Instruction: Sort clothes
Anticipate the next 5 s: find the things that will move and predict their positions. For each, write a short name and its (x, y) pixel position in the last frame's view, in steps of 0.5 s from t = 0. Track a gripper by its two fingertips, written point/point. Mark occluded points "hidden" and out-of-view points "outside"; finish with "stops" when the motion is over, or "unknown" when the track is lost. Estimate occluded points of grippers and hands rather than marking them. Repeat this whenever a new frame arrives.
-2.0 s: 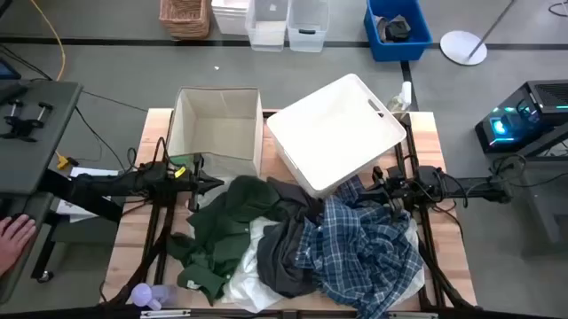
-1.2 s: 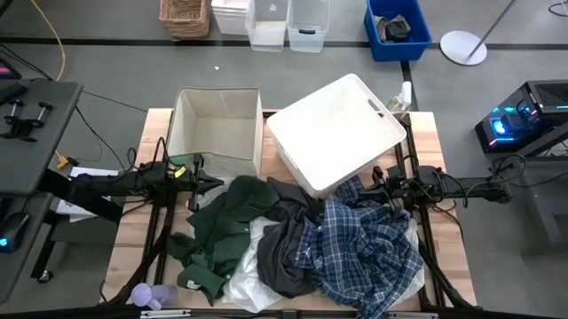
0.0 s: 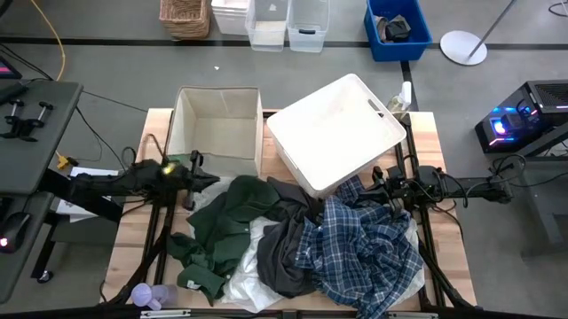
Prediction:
dark green shirt: (222, 236) (222, 236) (222, 236) (222, 236) (222, 235) (225, 231) (277, 121) (294, 125) (297, 153) (300, 158) (300, 158)
left gripper: (220, 178)/(220, 180) (229, 203)/(217, 215) (235, 220)/(217, 237) (238, 224)/(221, 240) (237, 228)/(231, 234) (252, 198)/(249, 201) (266, 61)/(267, 65) (300, 80)/(302, 83) (306, 115)/(318, 129) (283, 166)/(280, 192) (289, 178)/(284, 200)

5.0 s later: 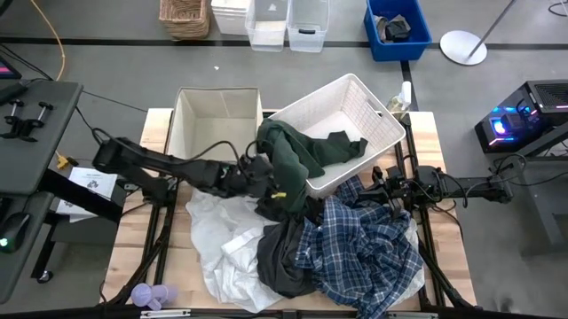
dark green shirt: (300, 158) (301, 157) (301, 151) (310, 131) (331, 111) (346, 119) (345, 143) (337, 153) stops
left gripper: (289, 178)/(284, 200) (289, 180)/(288, 184) (292, 146)/(292, 150) (312, 85)/(314, 89) (337, 62)/(339, 65) (344, 69)/(349, 80) (339, 104)/(348, 128) (332, 149)/(337, 175) (342, 206)/(335, 232) (343, 222)/(332, 248) (345, 231)/(332, 256)

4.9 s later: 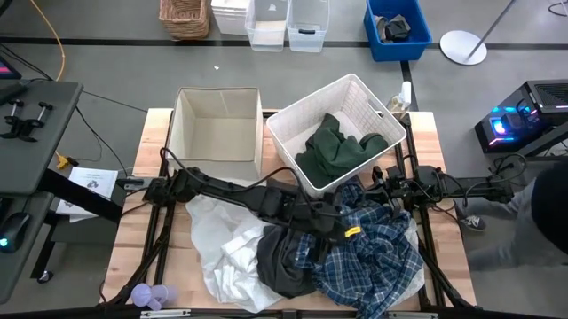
blue plaid shirt: (359, 248) (359, 248) (361, 248) (361, 247) (352, 225) (257, 133) (302, 141) (329, 162) (323, 168) stops
left gripper: (343, 230)/(331, 255) (351, 235)/(338, 257) (349, 243)/(344, 254) (351, 246)/(350, 250) (316, 166)/(315, 170) (160, 19)/(162, 24) (299, 66)/(301, 71) (358, 116)/(361, 123) (324, 133)/(331, 155) (291, 140)/(293, 163) (258, 148)/(256, 172)

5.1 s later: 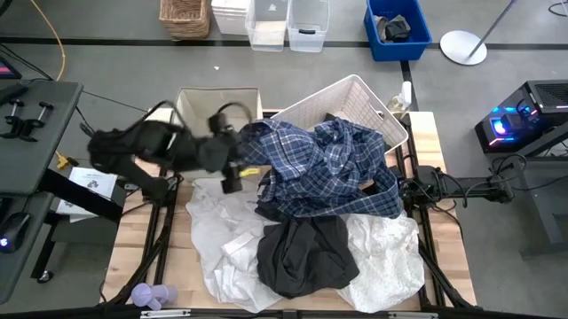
left gripper: (251, 150)/(248, 174) (251, 148)/(250, 164) (252, 146)/(252, 154) (264, 143)/(266, 146) (296, 138)/(298, 142) (319, 135)/(322, 141) (312, 138)/(316, 151) (306, 142)/(310, 161) (297, 151)/(299, 176) (283, 197)/(273, 222) (283, 197)/(272, 219)

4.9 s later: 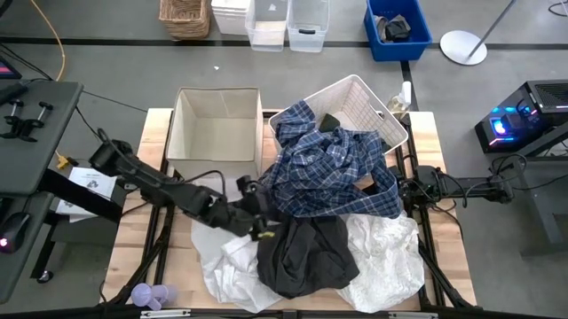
blue plaid shirt: (329, 168) (332, 167) (334, 166) (340, 168) (344, 159) (343, 159) (343, 159) (343, 159) (342, 159) (339, 149) (335, 144)
left gripper: (280, 197)/(269, 220) (292, 198)/(284, 214) (303, 200)/(299, 208) (308, 174)/(307, 178) (328, 119)/(329, 122) (315, 127)/(323, 149) (321, 156)/(322, 181) (347, 189)/(340, 213) (362, 193)/(359, 203) (351, 154)/(352, 158) (333, 130)/(337, 139)

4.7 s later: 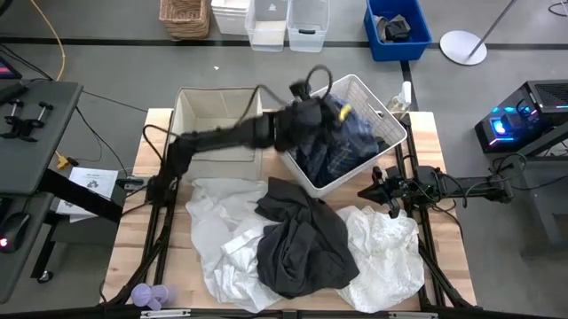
dark gray garment: (302, 243) (302, 243) (302, 243) (302, 243) (302, 243) (302, 243) (303, 243) (310, 243) (334, 156) (332, 95) (337, 137)
left gripper: (341, 129)/(343, 133) (328, 131)/(334, 143) (316, 133)/(325, 153) (306, 152)/(309, 174) (303, 205)/(293, 227) (302, 241)/(285, 260) (298, 245)/(294, 251) (309, 247)/(306, 251) (306, 134)/(306, 138) (329, 89)/(330, 93) (366, 162)/(366, 166)

